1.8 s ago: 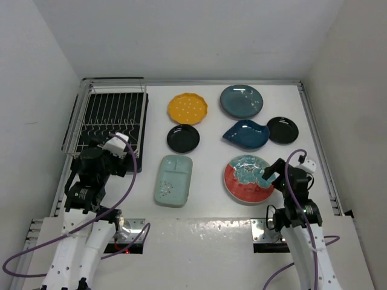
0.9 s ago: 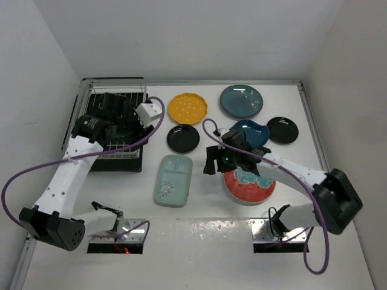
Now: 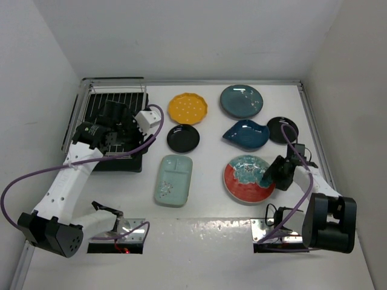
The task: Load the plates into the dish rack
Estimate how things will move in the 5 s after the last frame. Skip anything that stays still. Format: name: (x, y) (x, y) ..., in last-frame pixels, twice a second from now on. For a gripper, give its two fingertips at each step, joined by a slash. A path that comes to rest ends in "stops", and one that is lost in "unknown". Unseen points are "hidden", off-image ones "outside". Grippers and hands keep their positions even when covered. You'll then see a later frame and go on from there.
red and teal floral plate: (250, 179) (238, 166) (226, 150) (209, 139) (196, 131) (152, 95) (101, 93) (68, 115) (77, 122) stops
robot's left gripper: (136, 135)/(147, 150) (136, 133)/(147, 148) (160, 125)/(167, 142) (180, 119)/(186, 131) (182, 123)/(182, 123) (155, 92)/(155, 93) (55, 79)/(56, 79) (52, 107)/(52, 107) (62, 117)/(64, 117) (49, 114)/(66, 116) (39, 107)/(61, 109)
robot's right gripper: (263, 178)/(272, 185) (253, 174)/(254, 175) (245, 145)/(246, 145) (226, 128)/(226, 128) (216, 118)/(216, 119) (208, 104)/(215, 108) (210, 105)/(220, 109) (205, 104)/(215, 108) (207, 107)/(218, 110) (249, 98)/(262, 108) (256, 102)/(264, 110)

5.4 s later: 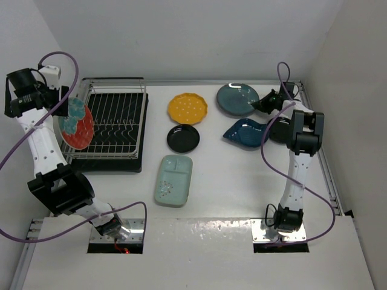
round dark teal plate: (238, 99) (234, 93) (216, 89) (172, 119) (157, 108) (118, 106) (85, 111) (85, 114) (82, 118) (85, 125) (84, 124)
robot's left gripper: (41, 106)/(63, 109) (63, 78)/(84, 84) (140, 88)/(153, 97) (157, 103)/(165, 109) (154, 108)/(155, 108) (86, 82)/(88, 83) (75, 108)/(77, 108) (70, 102)/(72, 102) (71, 115)/(72, 116) (67, 119)/(76, 120) (59, 98)/(77, 101)
robot's right gripper: (254, 106)/(254, 106) (252, 102)/(252, 102) (234, 91)/(234, 91) (192, 113)/(192, 113) (187, 107)/(190, 109) (190, 102)/(198, 103) (189, 100)/(198, 101) (191, 103)/(200, 104) (191, 105)/(200, 106) (195, 104)/(207, 107) (207, 108)/(218, 112)

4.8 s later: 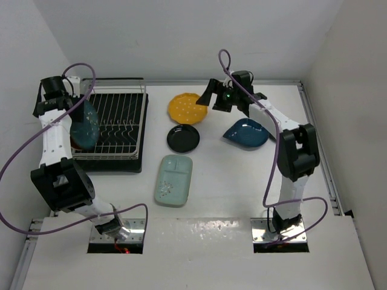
yellow dotted plate: (187, 109) (187, 109) (185, 109) (193, 119) (197, 125) (202, 127) (201, 124) (203, 131) (202, 134) (197, 134) (195, 134)
small black plate: (183, 138) (183, 138) (183, 138) (184, 150) (183, 156) (183, 157) (183, 157) (175, 156) (171, 156) (167, 156) (164, 156)
pale green rectangular plate: (174, 180) (174, 180) (174, 180) (171, 190) (170, 195) stops
robot's left gripper: (65, 116)/(78, 117) (58, 90)/(77, 93) (65, 93)/(83, 97) (72, 90)/(89, 94) (81, 88)/(98, 94) (112, 91)/(127, 100) (157, 110)/(166, 116) (173, 124)/(182, 129) (171, 122)/(180, 128) stops
robot's right gripper: (199, 102)/(213, 107) (206, 109)/(215, 114) (203, 108)/(205, 109) (213, 122)/(213, 122) (219, 128)/(221, 129) (221, 129)/(221, 129) (219, 110)/(219, 110) (215, 112)/(223, 115) (215, 127)/(225, 128) (218, 130)/(218, 130) (216, 134)/(216, 134)

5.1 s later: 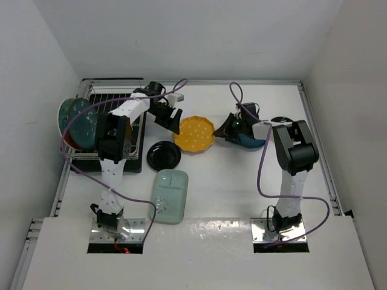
yellow dotted plate: (194, 134) (195, 136) (196, 133) (194, 131) (176, 115) (149, 91) (104, 74) (90, 109) (91, 122) (91, 126) (91, 126)
robot's left gripper: (170, 128)/(179, 133) (178, 134)/(178, 134) (181, 127)/(181, 127) (179, 117)/(179, 117) (180, 115)/(185, 119) (176, 112)/(178, 114) (95, 67)/(100, 69) (79, 102)/(84, 104) (82, 118)/(88, 119) (74, 123)/(87, 124) (76, 101)/(92, 104)
robot's right gripper: (215, 134)/(215, 134) (215, 139)/(215, 139) (208, 132)/(217, 138) (204, 133)/(205, 134) (201, 118)/(201, 119) (199, 112)/(205, 115) (211, 114)/(224, 119) (205, 113)/(219, 117) (202, 116)/(217, 119) (202, 121)/(217, 123) (199, 132)/(216, 130)

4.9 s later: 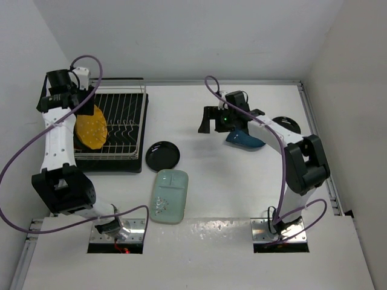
small black plate: (163, 156) (163, 156) (163, 156) (172, 153) (163, 137) (154, 127) (116, 109) (96, 113) (98, 127) (101, 129) (102, 129)
robot's left gripper: (75, 107)/(90, 109) (100, 95)/(107, 100) (102, 108)/(113, 115) (108, 107)/(121, 117) (137, 109)/(148, 120) (146, 117)/(146, 117) (101, 95)/(101, 95) (83, 108)/(83, 108) (89, 123)/(89, 123) (85, 123)/(96, 125) (81, 105)/(99, 109)
robot's right gripper: (200, 130)/(216, 129) (201, 143)/(210, 139) (174, 150)/(185, 148) (182, 152)/(182, 152) (178, 124)/(178, 124) (175, 122)/(175, 121) (179, 121)/(196, 119) (196, 127)/(216, 124) (203, 126)/(223, 124) (273, 128)/(286, 138) (291, 136)/(299, 151)

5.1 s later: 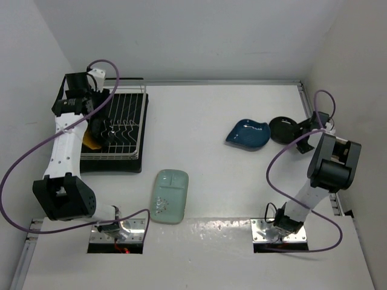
small black plate: (284, 130) (282, 125) (287, 98) (208, 102) (178, 111) (158, 111) (116, 103) (96, 118) (94, 118) (95, 116) (100, 123)
robot's left gripper: (82, 105)/(99, 109) (84, 104)/(103, 110) (104, 96)/(121, 104) (142, 100)/(156, 112) (146, 103)/(156, 113) (150, 115)/(150, 115) (94, 99)/(95, 99) (88, 119)/(89, 119) (87, 120)/(88, 120) (86, 114)/(87, 114) (93, 125)/(94, 125)
robot's right gripper: (291, 133)/(298, 147) (292, 135)/(292, 135) (300, 106)/(300, 106) (222, 103)/(222, 103) (189, 113)/(189, 113) (176, 111)/(178, 111) (178, 115)/(192, 113) (186, 121)/(202, 119) (192, 122)/(208, 120) (193, 121)/(209, 120) (195, 122)/(212, 121)

